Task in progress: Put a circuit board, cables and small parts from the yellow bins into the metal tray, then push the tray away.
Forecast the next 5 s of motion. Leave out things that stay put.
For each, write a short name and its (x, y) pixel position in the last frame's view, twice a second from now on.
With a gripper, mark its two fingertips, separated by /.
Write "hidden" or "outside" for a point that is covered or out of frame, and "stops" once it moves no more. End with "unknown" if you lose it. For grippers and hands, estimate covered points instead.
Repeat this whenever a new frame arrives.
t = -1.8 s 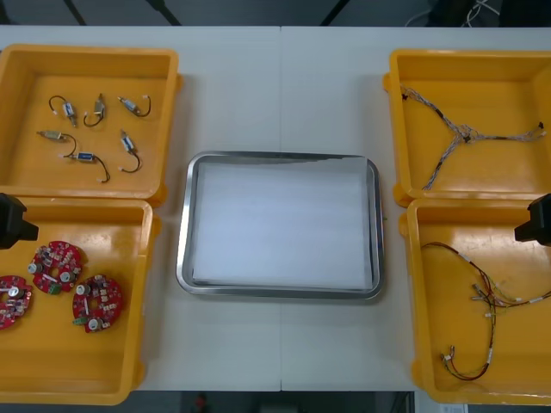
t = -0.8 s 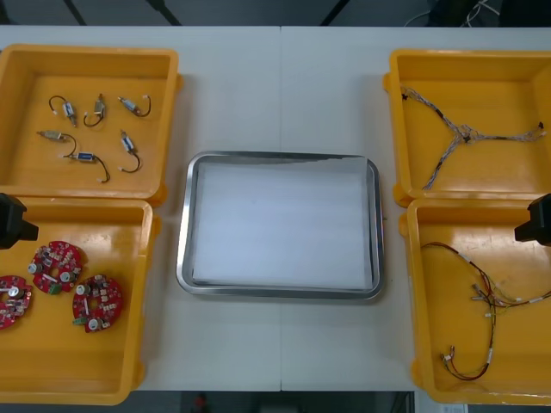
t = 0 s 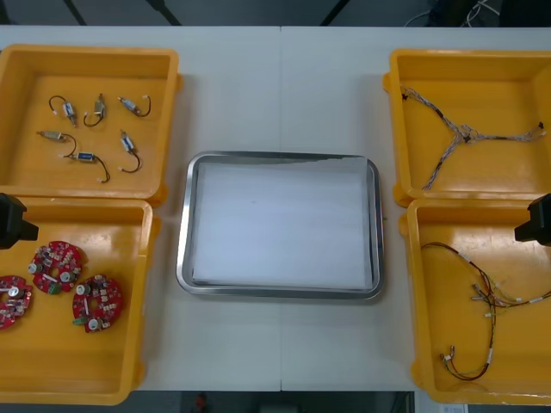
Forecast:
left gripper: (34, 237)/(36, 228) (34, 237)/(36, 228) (24, 243)/(27, 233) (14, 249)/(18, 239) (3, 255)/(9, 244) outside outside (0, 291)/(11, 273) (1, 300)/(18, 285) (5, 306)/(28, 293) (7, 306)/(32, 292)
right gripper: (517, 239)/(517, 230) (517, 239)/(517, 230) outside outside outside outside outside outside (545, 308)/(545, 277) (540, 318)/(539, 288) (537, 308)/(536, 288)

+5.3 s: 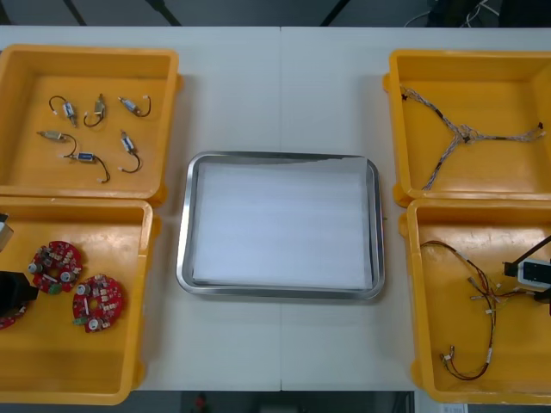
round red circuit board: (8, 301) (8, 301) (8, 301) (8, 302) (8, 303) (4, 300) (2, 274) (1, 225) (10, 222) (91, 227) (172, 232)
red, black and yellow cable: (525, 293) (528, 290) (536, 277) (541, 268) (541, 265) (541, 254) (539, 248) (529, 237) (506, 229) stops
left gripper: (7, 306)/(32, 292) (7, 306)/(30, 293) (8, 304)/(28, 293) (9, 304)/(25, 293) (9, 304)/(24, 293) (4, 299)/(17, 289) (0, 270)/(11, 261) outside (14, 217)/(28, 205) (94, 223)/(108, 211) (174, 228)/(188, 217)
right gripper: (535, 297)/(535, 290) (543, 295)/(543, 288) outside outside outside outside (547, 257)/(549, 250) (529, 243)/(534, 237) (498, 229)/(503, 224) stops

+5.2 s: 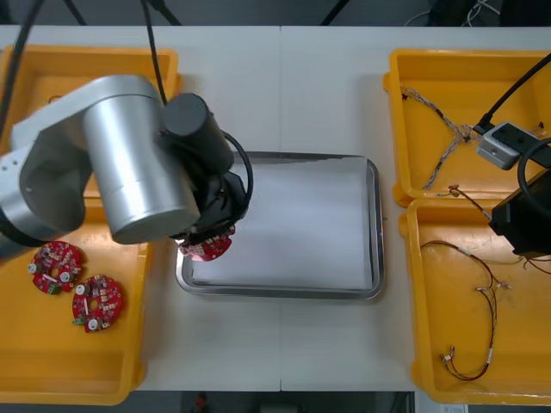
round red circuit board: (205, 234) (220, 246) (226, 245) (230, 246) stops
red, black and yellow cable: (502, 228) (502, 228) (502, 228) (502, 228) (502, 228) (489, 225) (437, 222) (356, 229) (328, 248) (319, 255) (317, 257)
left gripper: (207, 231)/(220, 219) (220, 243)/(234, 232) (226, 243)/(240, 232) (226, 246)/(248, 232) (219, 231)/(249, 215) (176, 184)/(212, 165) (91, 127)/(127, 103) (17, 97)/(43, 68) (6, 93)/(24, 62) (21, 114)/(38, 87) (28, 130)/(44, 104)
right gripper: (496, 226)/(500, 221) (496, 226)/(500, 221) (496, 226)/(500, 221) (496, 226)/(500, 221) (496, 226)/(500, 221) (482, 223)/(487, 217) (432, 223)/(435, 217) (355, 237)/(356, 230) (326, 256)/(326, 250) (318, 266)/(317, 259) (320, 266)/(319, 249)

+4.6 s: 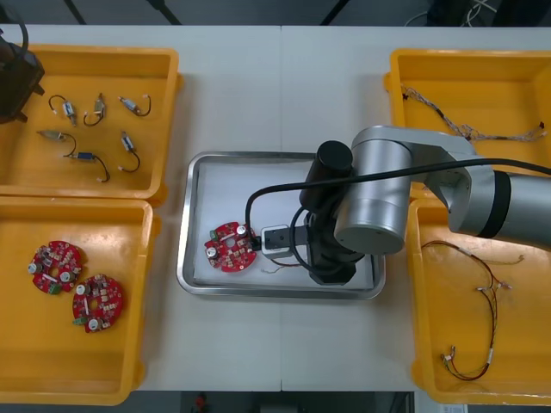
small solenoid with black lead: (57, 139) (57, 139) (57, 139) (57, 139) (56, 140) (54, 138) (56, 127) (57, 117) (86, 110) (141, 120) (174, 148)
left gripper: (25, 120)/(42, 93) (29, 132)/(45, 106) (41, 143)/(56, 119) (48, 152)/(64, 128) (49, 149)/(61, 132) (51, 140)/(57, 131) (54, 132)/(63, 124) (58, 125)/(68, 116) (86, 119)/(98, 110) (139, 126)/(151, 117) (171, 151)/(182, 143)
right gripper: (317, 267)/(316, 260) (321, 266)/(320, 246) (347, 242)/(350, 215) (394, 207)/(400, 179) (442, 175)/(449, 145) (483, 148)/(490, 116) (503, 146)/(512, 115) (523, 144)/(534, 115) (528, 141)/(542, 115) (515, 141)/(531, 120) (510, 146)/(524, 126)

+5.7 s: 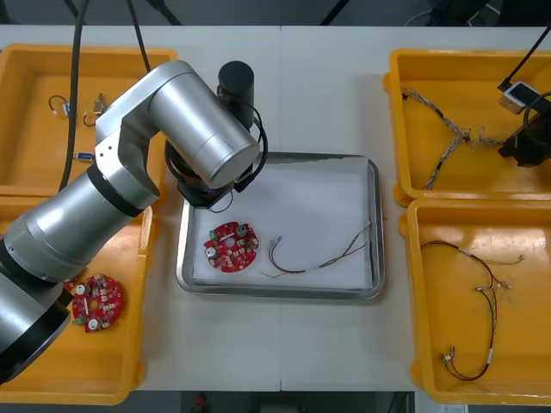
small solenoid with black lead: (220, 187) (223, 190) (226, 194) (228, 198) stops
grey twisted cable: (511, 143) (510, 145) (508, 147) (506, 149) (506, 149) (506, 149) (506, 149) (505, 150) (501, 153) (502, 146) (498, 129)
left gripper: (216, 186)/(225, 179) (217, 190)/(229, 181) (217, 195)/(233, 184) (218, 200)/(237, 186) (203, 175)/(232, 152) (149, 144)/(179, 119) (75, 114)/(107, 89) (22, 96)/(48, 70) (11, 91)/(40, 72) (18, 91)/(48, 75) (33, 101)/(60, 85)
right gripper: (502, 153)/(515, 135) (504, 153)/(516, 135) (506, 152)/(518, 135) (508, 151)/(519, 135) (511, 144)/(524, 126) (507, 148)/(519, 131) (498, 153)/(510, 137) (494, 158)/(505, 143) (498, 154)/(504, 148) (505, 147)/(509, 141) (502, 128)/(506, 121)

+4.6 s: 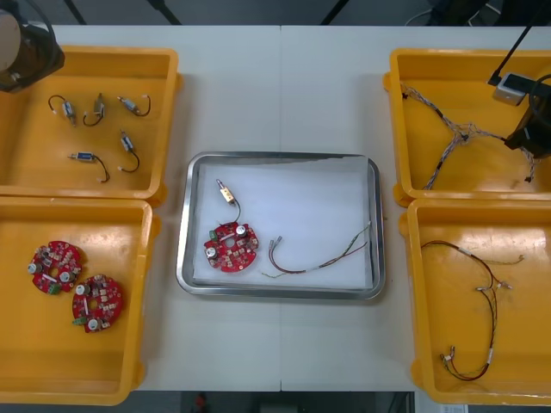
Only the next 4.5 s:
grey twisted cable: (502, 145) (498, 125) (453, 123) (388, 141) (342, 170) (329, 184) (316, 198) stops
small solenoid with black lead: (65, 109) (65, 109) (65, 109) (65, 109) hidden hidden hidden hidden hidden (63, 92)
left gripper: (19, 90)/(49, 76) (36, 103)/(63, 88) (46, 114)/(72, 99) (56, 121)/(80, 107) (58, 119)/(78, 108) (61, 117)/(76, 109) (65, 114)/(74, 109) (64, 110)/(75, 104) (63, 106)/(76, 99) (63, 103)/(77, 95)
right gripper: (506, 145)/(511, 139) (501, 123)/(505, 117) (456, 120)/(459, 114) (391, 139)/(392, 132) (345, 168)/(345, 161) (331, 183)/(331, 176) (317, 199)/(317, 192) (344, 181)/(344, 166) (370, 162)/(372, 140) (392, 148)/(394, 119)

